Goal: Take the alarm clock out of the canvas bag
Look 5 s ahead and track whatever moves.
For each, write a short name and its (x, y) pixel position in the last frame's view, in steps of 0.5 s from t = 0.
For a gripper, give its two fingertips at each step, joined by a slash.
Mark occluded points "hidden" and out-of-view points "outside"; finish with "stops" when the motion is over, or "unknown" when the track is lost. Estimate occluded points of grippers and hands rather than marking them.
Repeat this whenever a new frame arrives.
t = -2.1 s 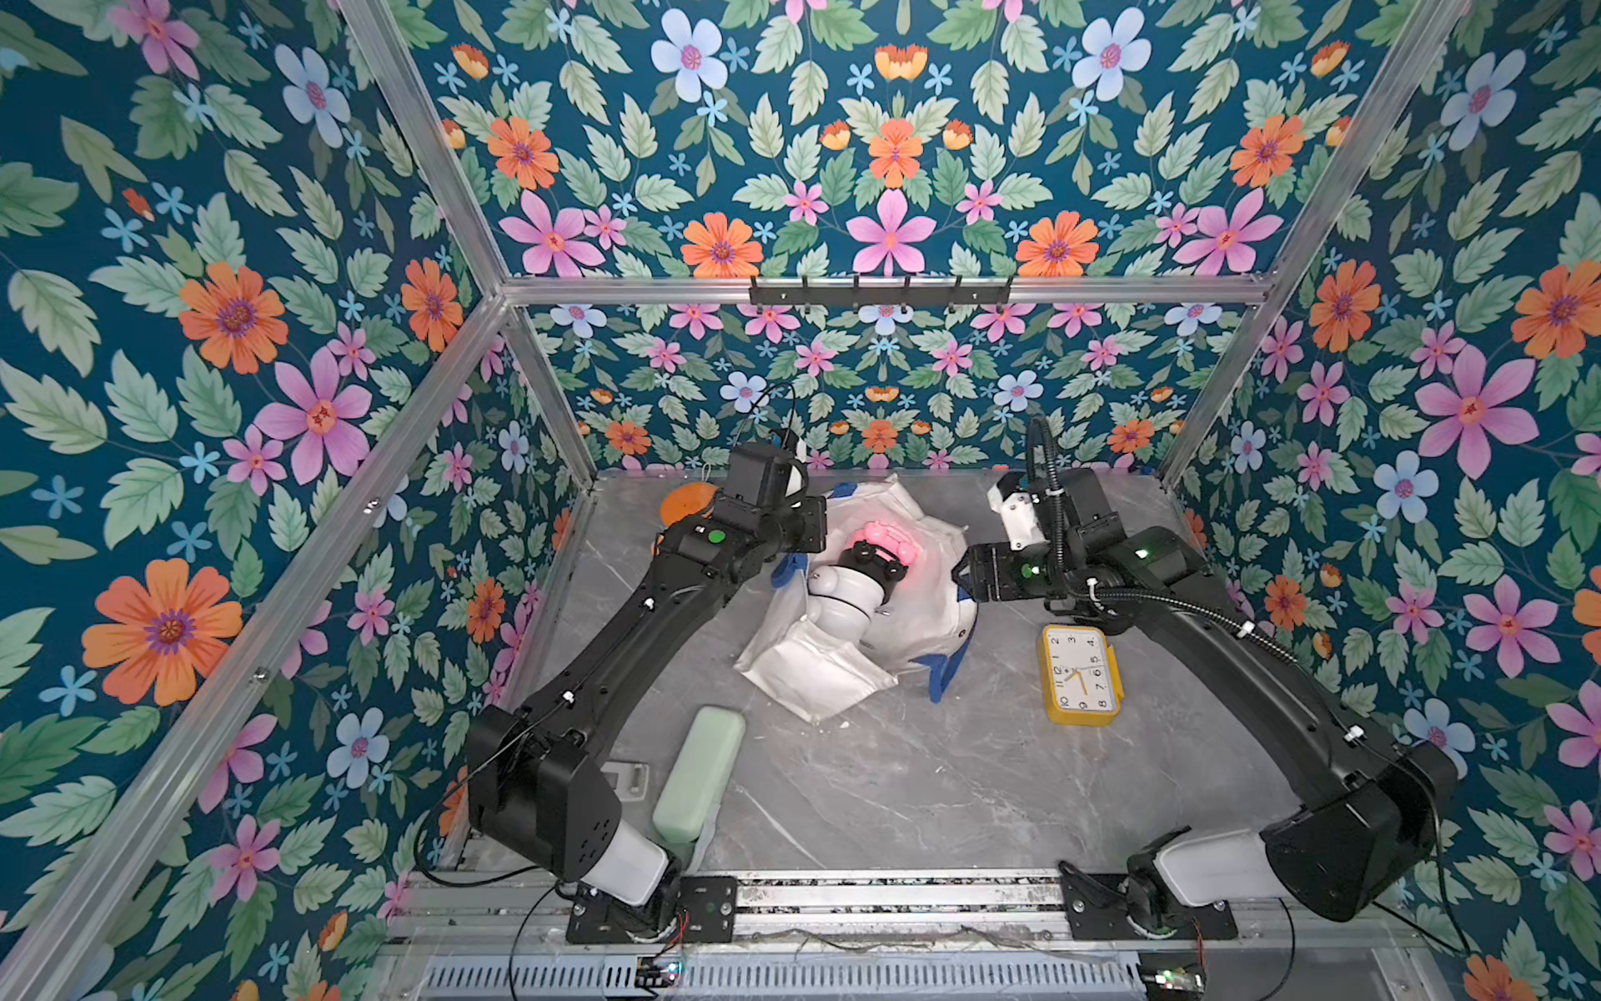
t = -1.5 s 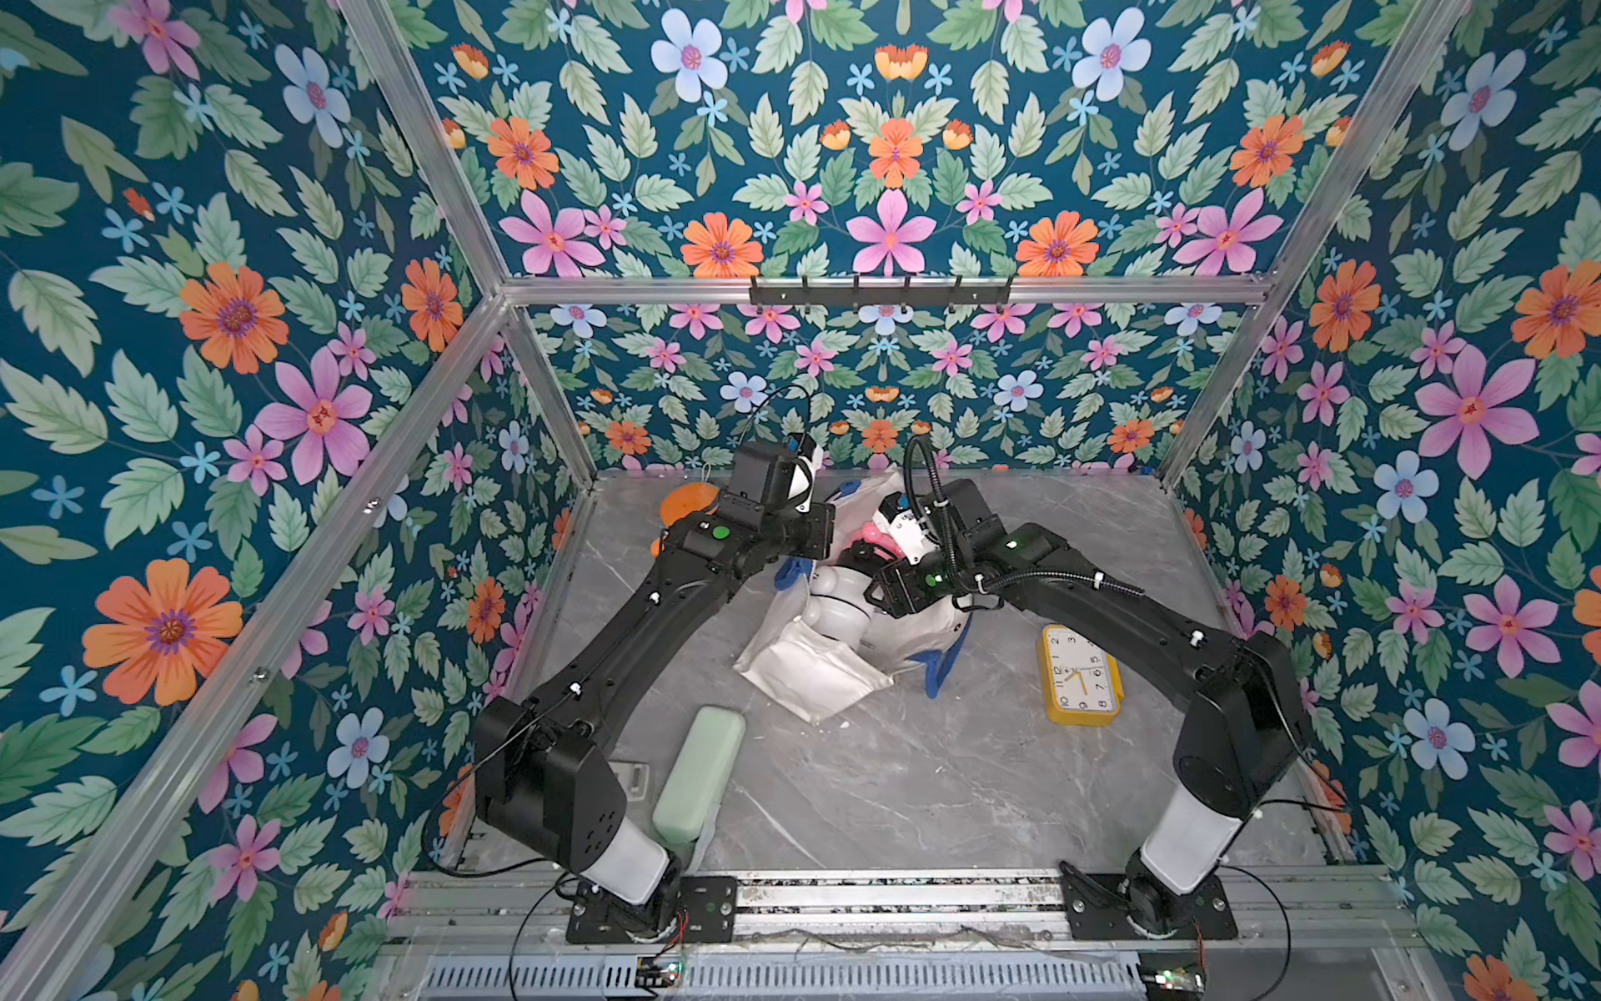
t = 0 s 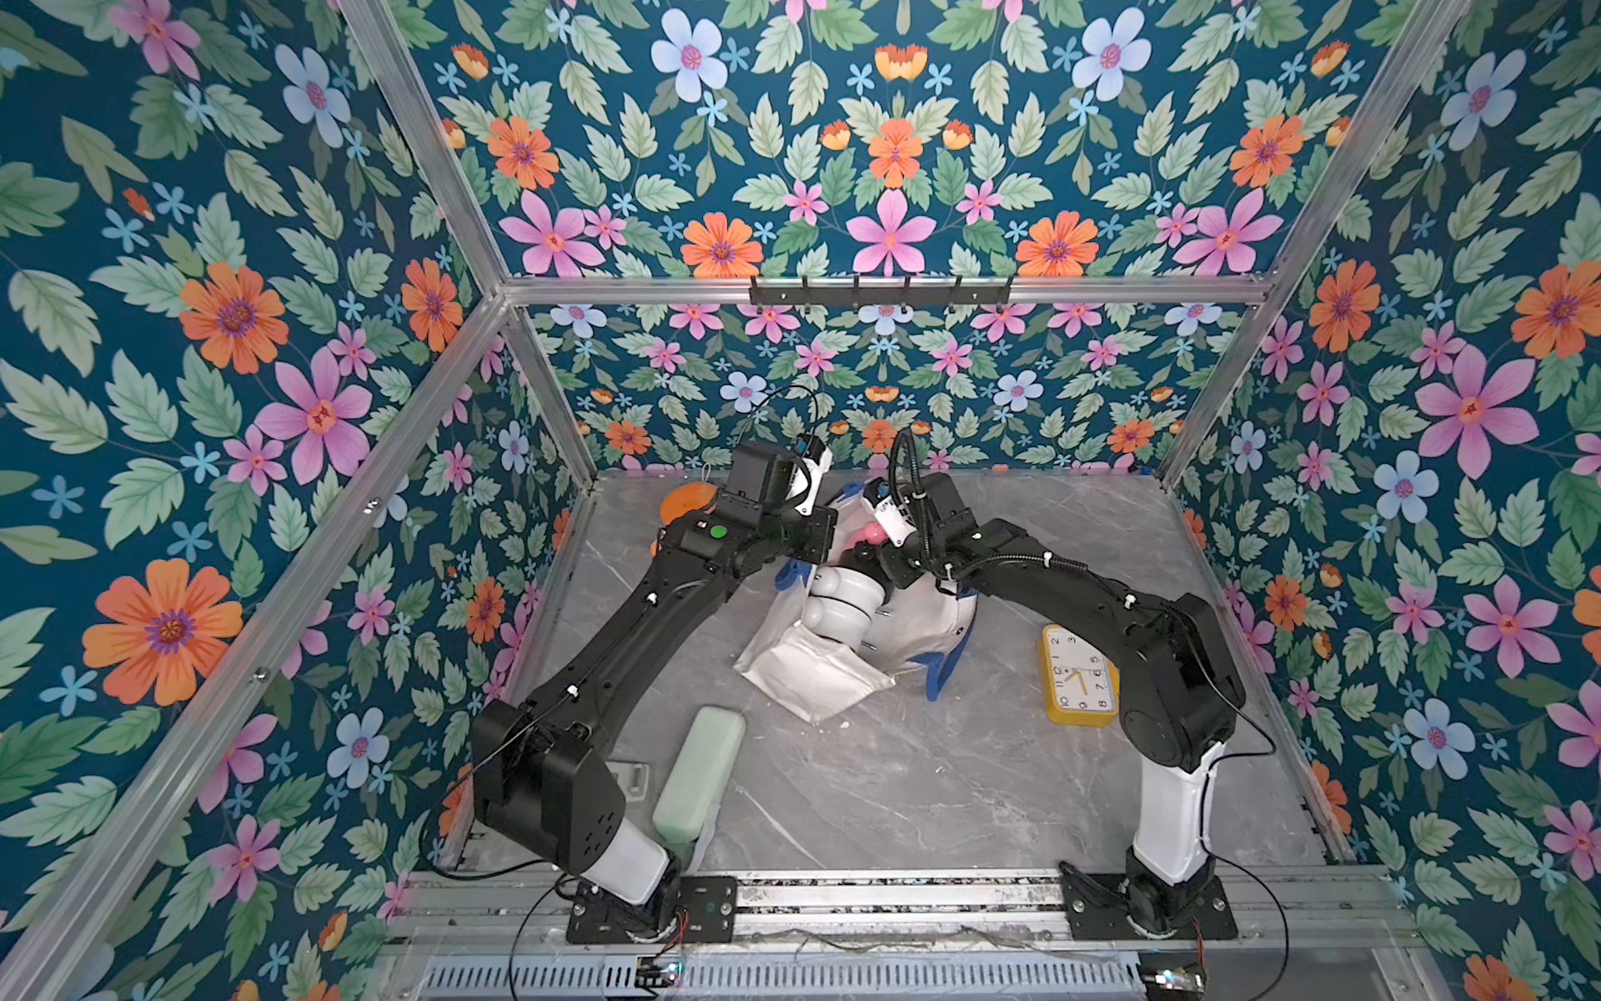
black round alarm clock: (868, 566) (868, 566) (864, 562) (870, 558) (882, 558) (903, 561) (953, 543) (1003, 523) (1007, 534) (993, 550) (994, 553)
pink alarm clock: (881, 543) (881, 543) (886, 549) (907, 573) (902, 570) (898, 566) stops
robot's right gripper: (879, 556)/(892, 546) (881, 558)/(889, 552) (884, 558)/(886, 557) (885, 550)/(888, 548) (898, 549)/(900, 547) (931, 545)/(933, 543) (1026, 497)/(1029, 496) (1069, 491)/(1072, 491) (1029, 515)/(1031, 516) (1014, 528)/(1017, 529) (1032, 547)/(1035, 548)

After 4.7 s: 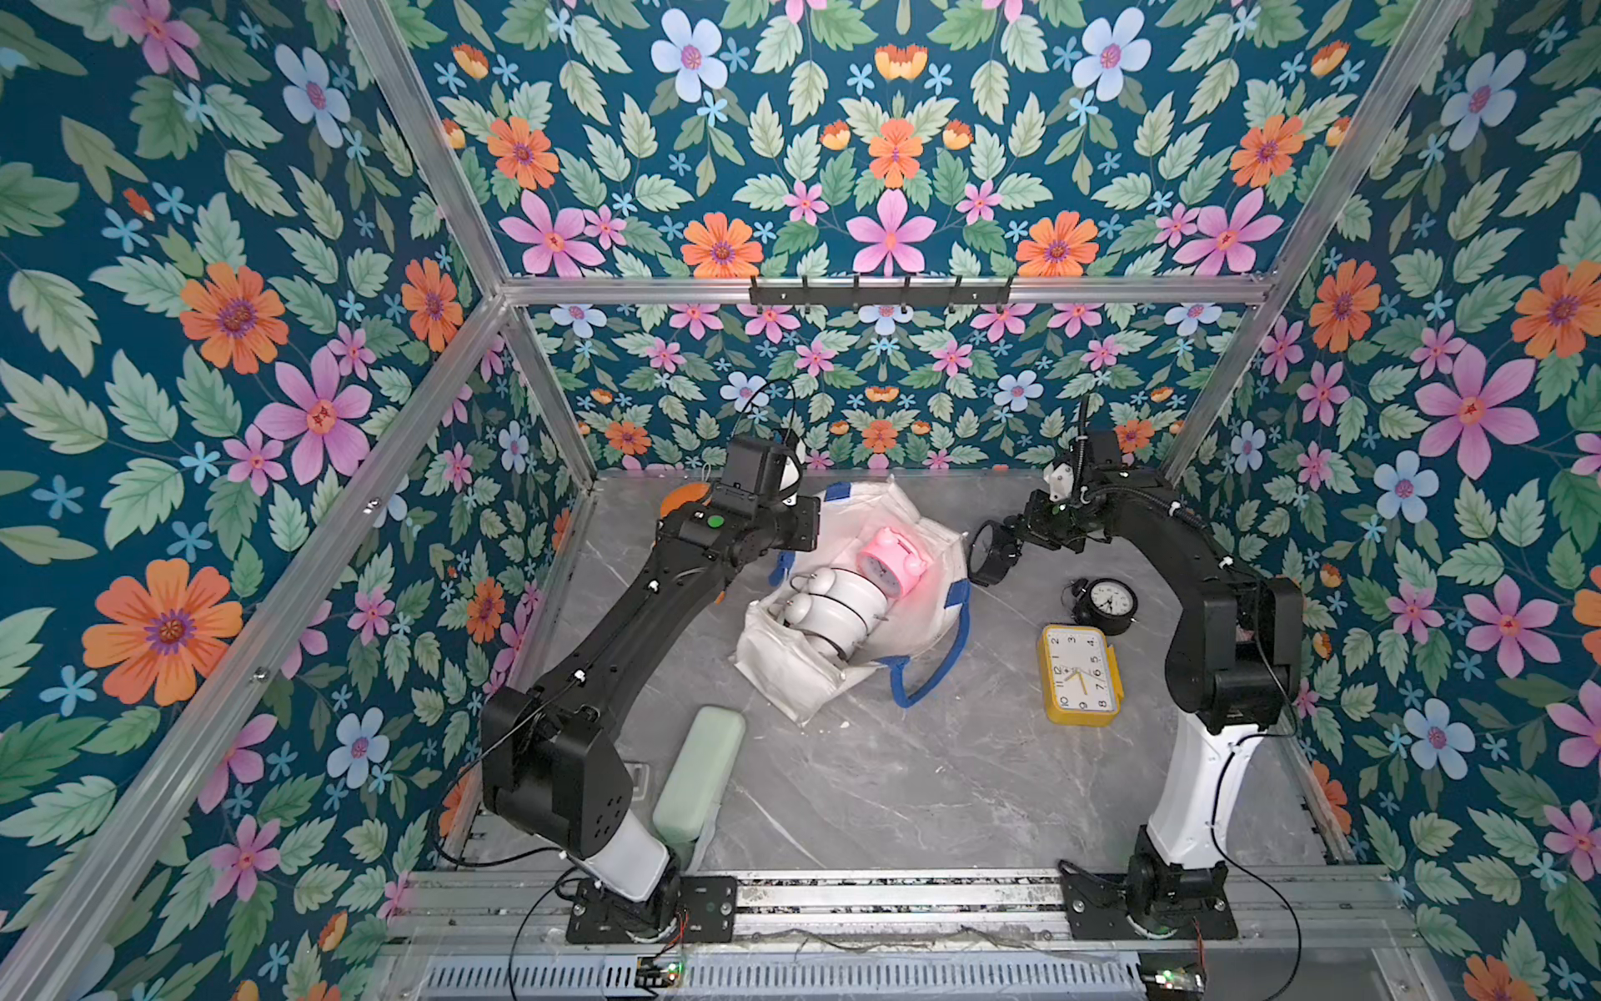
robot's left gripper: (808, 517)/(808, 517) (808, 517)/(808, 517) (808, 518)/(808, 518) (809, 519)/(809, 519) (812, 514)/(812, 514) (813, 515)/(813, 515) (826, 517)/(826, 517) (835, 522)/(835, 522) (844, 527)/(844, 527) stops
robot's right gripper: (1018, 534)/(1020, 535) (1043, 553)/(1045, 555) (1045, 558)/(1047, 559) (1049, 565)/(1051, 566) (1053, 566)/(1056, 567) (1054, 553)/(1069, 559) (999, 502)/(1013, 504) (898, 582)/(910, 573) (864, 600)/(878, 585) (855, 612)/(873, 592) (862, 603)/(885, 582)

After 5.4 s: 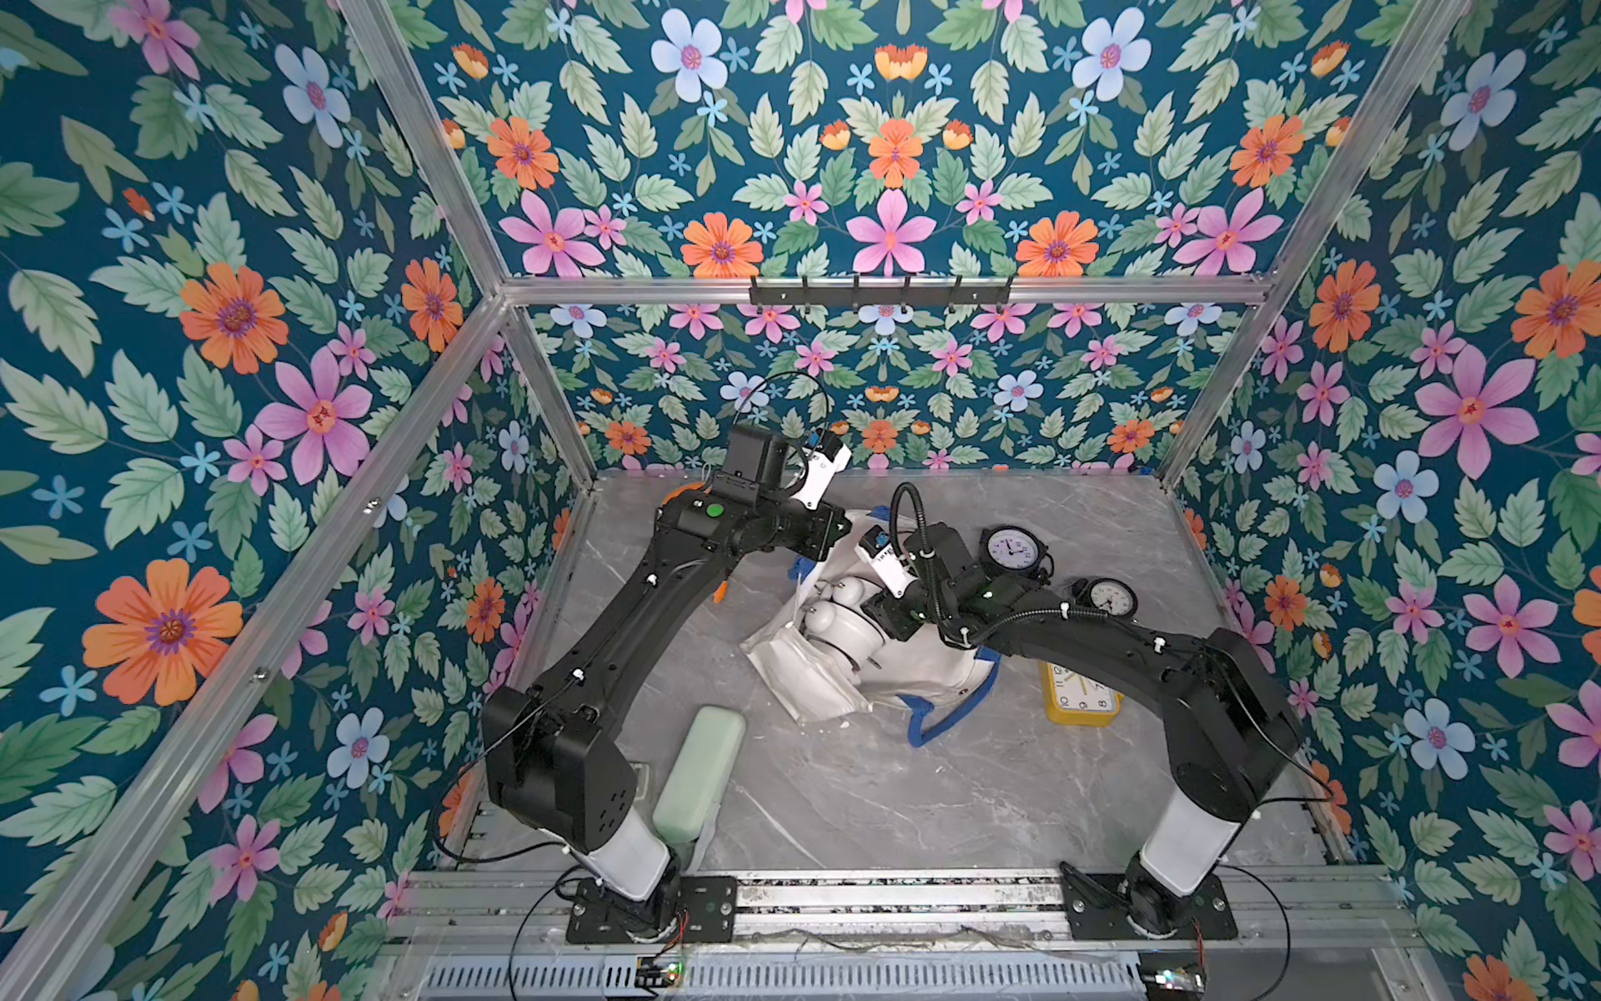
white canvas bag with blue handles: (868, 623) (867, 624) (866, 625) (866, 623) (866, 623) (866, 623) (866, 623) (866, 628) (869, 643) (870, 661) (870, 661)
white twin-bell alarm clock: (850, 611) (847, 613) (846, 613) (848, 608) (848, 608) (849, 608) (850, 609) (850, 616) (848, 633) (848, 651) (845, 651)
pink alarm clock: (913, 573) (913, 573) (913, 573) (913, 573) (913, 573) (913, 573) (915, 572) (921, 575) (927, 588) (933, 606) (933, 607)
small white clock: (833, 638) (829, 641) (826, 643) (828, 638) (828, 638) (828, 638) (828, 638) (828, 645) (828, 664) (828, 688) (828, 688)
robot's left gripper: (849, 526)/(849, 526) (848, 528)/(848, 528) (844, 533)/(844, 533) (850, 531)/(850, 531) (853, 532)/(853, 532) (855, 531)/(855, 531) (855, 535)/(855, 535) (858, 539)/(858, 539) (869, 549)/(869, 549) stops
robot's right gripper: (865, 608)/(888, 587) (866, 623)/(892, 597) (863, 624)/(889, 596) (867, 621)/(891, 594) (867, 623)/(891, 597) (884, 605)/(906, 584) (885, 619)/(908, 594) (871, 628)/(890, 594) (849, 652)/(865, 614) (843, 676)/(857, 636) (820, 660)/(841, 620)

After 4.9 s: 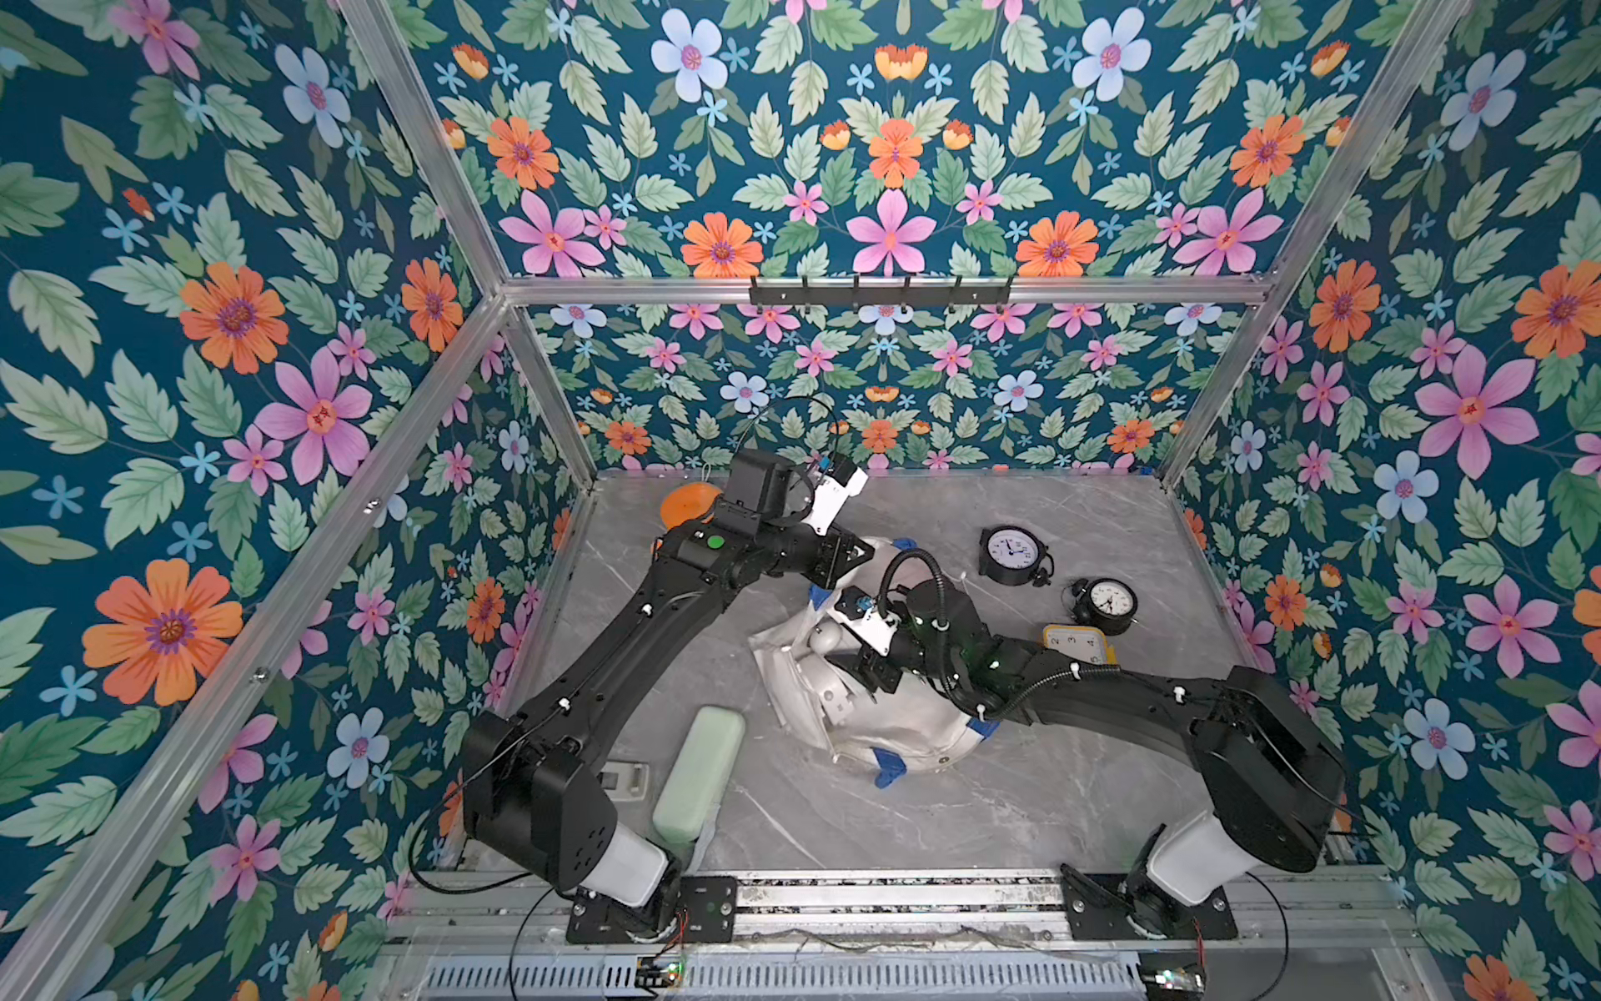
pink alarm clock: (933, 606) (933, 615) (933, 621) hidden hidden hidden hidden (915, 602) (910, 598) stops
robot's right gripper: (828, 658)/(847, 619) (813, 663)/(837, 624) (842, 663)/(866, 628) (847, 667)/(874, 636) (836, 665)/(866, 636) (869, 671)/(897, 644) (894, 666)/(922, 635) (884, 669)/(907, 625) (892, 653)/(911, 612) (887, 647)/(904, 608) (882, 640)/(895, 611)

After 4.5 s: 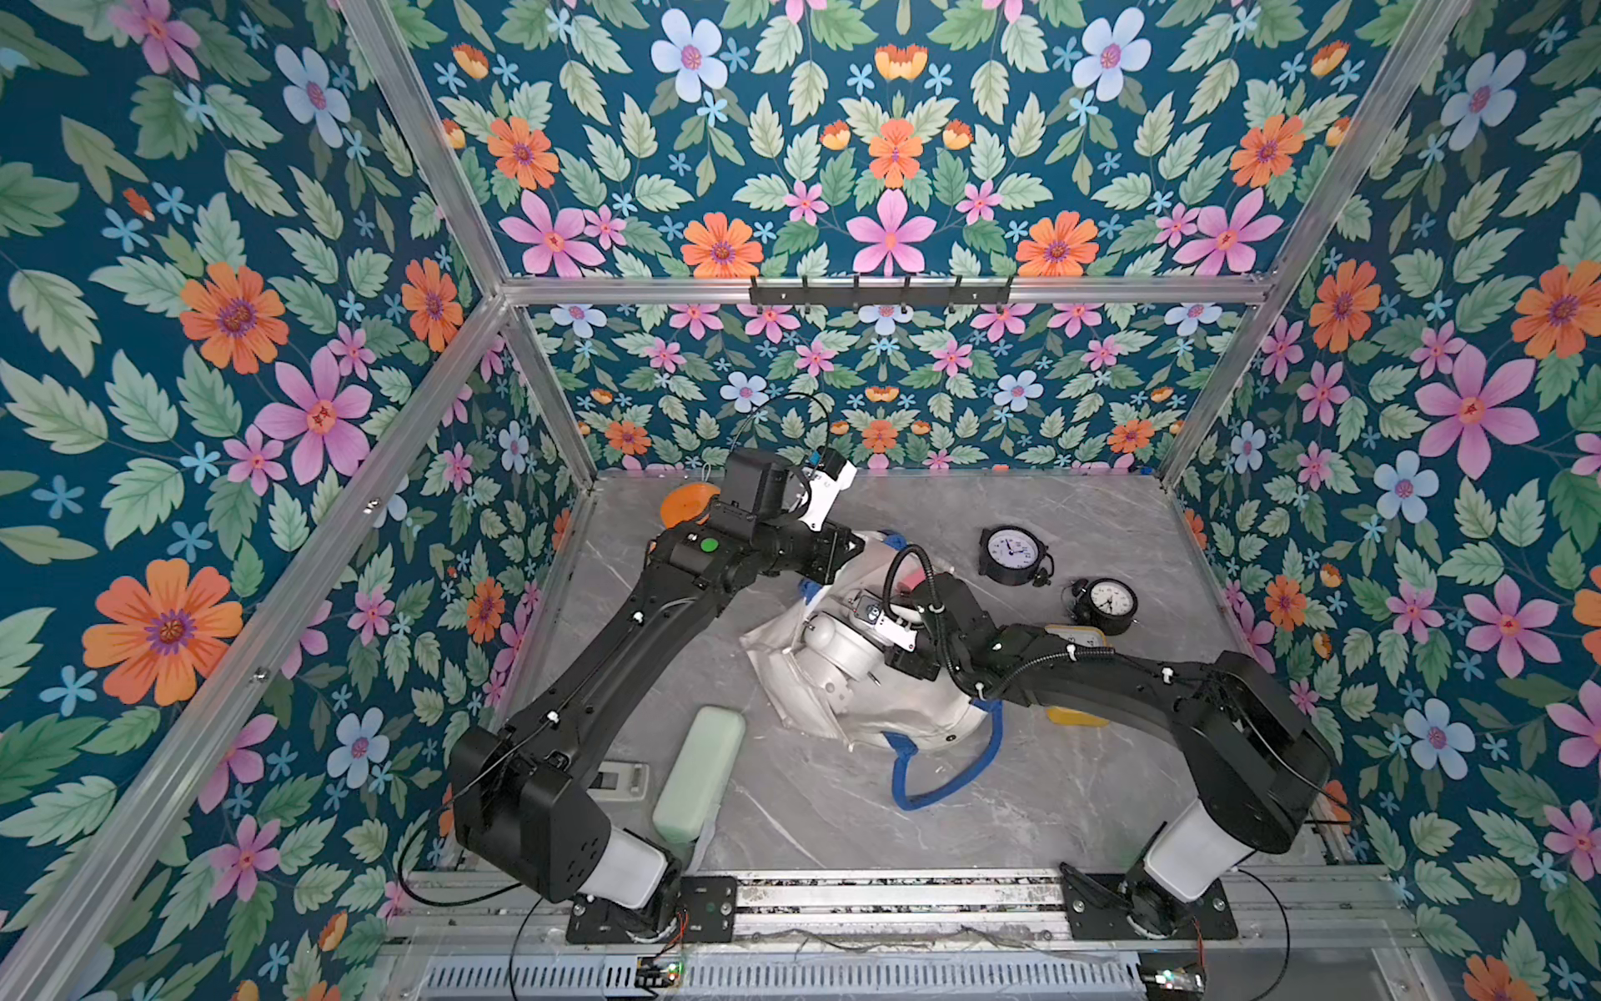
white canvas bag with blue handles: (866, 656) (864, 649) (863, 643) (848, 618) (843, 608) stops
white twin-bell alarm clock: (848, 638) (858, 632) (868, 626) (931, 596) (1061, 553) (1046, 603) (1018, 618) (1001, 621) stops
pink alarm clock: (908, 596) (898, 599) (888, 603) (868, 601) (863, 591) stops
small white clock: (823, 671) (823, 668) (823, 666) (828, 628) (816, 623) stops
robot's left gripper: (862, 545)/(862, 545) (862, 546)/(862, 546) (848, 533)/(848, 533) (815, 512)/(815, 512) (796, 512)/(796, 512) stops
robot's right gripper: (887, 647)/(904, 608) (882, 640)/(895, 611) (894, 641)/(908, 607) (935, 633)/(954, 598) (1055, 562)/(1084, 555) (1038, 595)/(1061, 606) (1012, 610)/(1034, 624) (996, 612)/(1015, 627) (987, 609)/(1007, 627) (989, 608)/(1015, 630) (996, 611)/(1028, 635)

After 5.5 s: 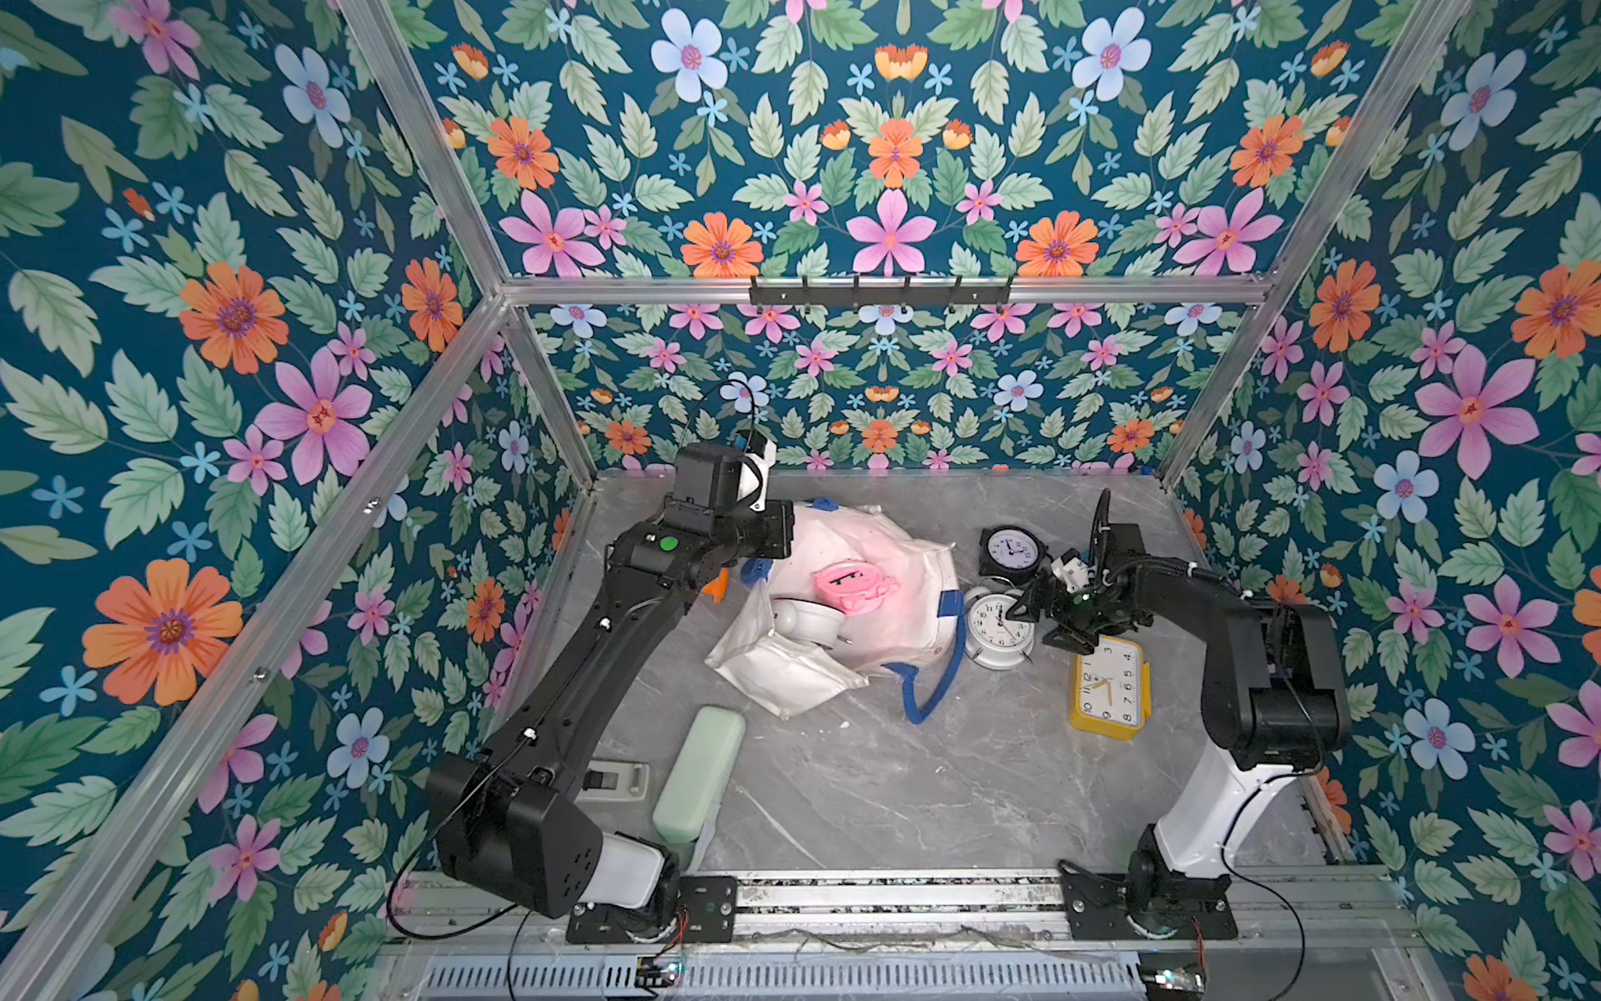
pink alarm clock: (856, 586) (893, 609) (900, 615) (901, 616) (901, 616) (901, 616) (899, 614) (896, 610) (896, 607) (897, 599) (908, 588)
robot's left gripper: (791, 519)/(791, 519) (826, 519)/(826, 519) stops
robot's right gripper: (1008, 615)/(1042, 639) (1014, 574)/(1049, 582) (941, 625)/(972, 584) (890, 668)/(910, 619) (895, 668)/(908, 622) (902, 650)/(910, 609) (906, 639)/(910, 613) (905, 629)/(907, 615) (905, 617)/(906, 614) (918, 601)/(919, 598) (941, 596)/(943, 593)

